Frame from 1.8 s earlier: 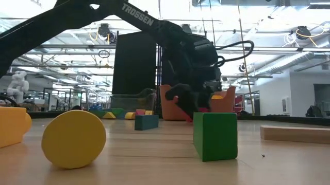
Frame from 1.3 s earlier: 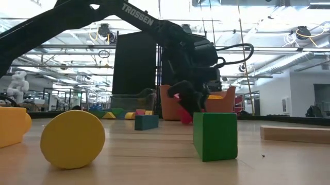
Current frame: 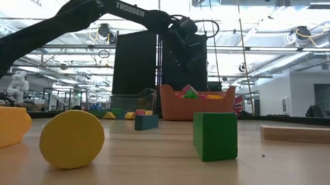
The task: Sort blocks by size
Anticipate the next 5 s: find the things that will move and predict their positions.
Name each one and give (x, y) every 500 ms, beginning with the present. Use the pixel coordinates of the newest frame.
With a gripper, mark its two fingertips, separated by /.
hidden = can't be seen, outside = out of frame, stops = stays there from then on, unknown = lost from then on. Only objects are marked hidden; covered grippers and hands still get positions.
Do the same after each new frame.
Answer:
red toy brick: hidden hidden hidden hidden hidden hidden (194, 57) (181, 80) (180, 96) stops
robot's left gripper: (195, 74)/(201, 76) (211, 77)/(211, 72) (215, 69)/(239, 61) (207, 84)/(237, 82) (217, 122)/(249, 119) (227, 116)/(238, 114) (198, 55)/(204, 53) (181, 76)/(187, 75) (165, 81)/(180, 72) (149, 67)/(175, 67) (140, 104)/(172, 98)
robot's right gripper: outside/(267, 1) outside/(266, 1) outside/(267, 1) outside outside stops

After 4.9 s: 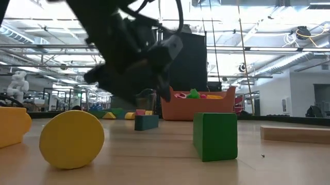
blue rectangular block: (146, 122) (142, 122) (153, 102) (163, 82) (171, 76) (175, 89) (177, 95) stops
long plain wooden block: (298, 135) (298, 135) (298, 135) (298, 135) (298, 135) (298, 135) (298, 135) (298, 135) (298, 135) (299, 135) (268, 92)
robot's left gripper: (139, 96)/(170, 92) (133, 123)/(153, 120) (169, 100)/(173, 99) (179, 60)/(181, 60) (175, 72)/(180, 71) (198, 58)/(205, 50) (213, 48)/(217, 36) (274, 51)/(284, 39) (289, 113)/(308, 111) (286, 143)/(293, 146) (267, 91)/(271, 90)

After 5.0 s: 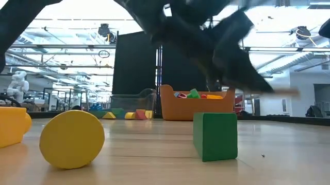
long plain wooden block: (268, 92) (201, 66) (189, 88) (185, 94) (185, 94) (185, 94) (185, 94) (185, 94) hidden (185, 94) (185, 94)
green rectangular block: (215, 136) (215, 136) (215, 136) (215, 136) (215, 136) (215, 136) (215, 136) (217, 134) (210, 117) (184, 66) (137, 75)
robot's left gripper: (267, 91)/(271, 90) (205, 60)/(208, 60) (185, 73)/(194, 73) (194, 45)/(194, 35) (210, 45)/(182, 37) (223, 72)/(168, 71) (242, 108)/(183, 115) (232, 124)/(203, 126) (230, 107)/(225, 105) (196, 52)/(197, 52) (140, 74)/(142, 75)
robot's right gripper: outside outside outside outside outside outside outside outside outside outside/(329, 51) outside/(329, 53)

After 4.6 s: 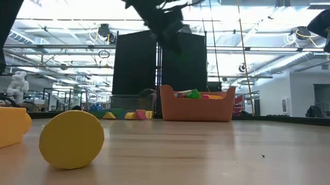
green rectangular block: (179, 56) (134, 81) (121, 111) (119, 112) stops
yellow toy brick: (12, 126) (12, 126) (12, 126) (12, 126) (12, 126) (12, 126) (12, 126) (35, 122) (64, 117) (106, 99) (148, 80)
robot's left gripper: (182, 53)/(183, 52) (134, 78)/(136, 79) (127, 82)/(132, 84) (105, 74)/(104, 68) (95, 56)/(111, 49) (36, 77)/(72, 65) outside/(38, 93) outside/(38, 121) (65, 122)/(85, 117) (154, 85)/(165, 79) (175, 60)/(181, 56)
robot's right gripper: outside/(329, 51) outside/(329, 53) outside/(329, 54) (328, 50)/(321, 53) (328, 49)/(321, 53) (328, 49)/(322, 53) (329, 44)/(322, 49) (329, 44)/(322, 48) (329, 44)/(322, 49) (328, 44)/(321, 48) (318, 42)/(312, 46)

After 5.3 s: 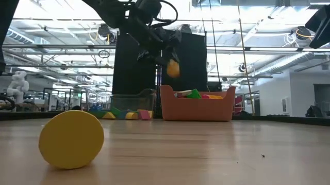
yellow cylinder: (72, 140) (72, 140) (72, 140) (72, 140) (72, 140) (72, 140) (131, 134) (192, 131) (249, 128) (306, 126) (322, 124)
yellow toy brick: hidden hidden hidden hidden hidden (2, 136) (49, 126) (92, 122) (131, 120) (171, 119) (171, 119)
robot's left gripper: (170, 61)/(179, 57) (179, 35)/(184, 16) outside outside outside outside (34, 136)/(68, 127) (107, 119)/(126, 120) (167, 79)/(180, 73) (173, 63)/(181, 57) (169, 65)/(178, 60)
robot's right gripper: (318, 42)/(312, 47) (320, 44)/(314, 48) (320, 44)/(313, 48) (325, 42)/(318, 47) (325, 39)/(319, 44) (326, 38)/(318, 43) (325, 40)/(318, 45) (325, 40)/(318, 45) (324, 41)/(317, 46) (319, 46)/(313, 50) (322, 56)/(315, 59)

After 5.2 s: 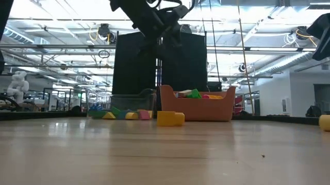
yellow toy brick: (171, 119) (171, 119) (171, 119) (171, 119) (172, 119) (175, 118) (177, 118) stops
robot's left gripper: (177, 61)/(186, 54) (174, 64)/(185, 56) (166, 85)/(178, 81) (152, 93)/(177, 83) (160, 105)/(187, 99) (164, 121)/(193, 116) (162, 107)/(188, 102) (168, 94)/(187, 92) (184, 89)/(185, 92) (181, 105)/(179, 109) (175, 123)/(174, 127)
robot's right gripper: (322, 56)/(315, 59) (322, 56)/(315, 59) (321, 56)/(315, 59) (314, 58)/(309, 60) (315, 58)/(309, 61) (319, 59)/(312, 62) (318, 62)/(312, 63) (318, 62)/(311, 64) (318, 64)/(312, 66) (318, 67)/(312, 68) (317, 69)/(312, 70)

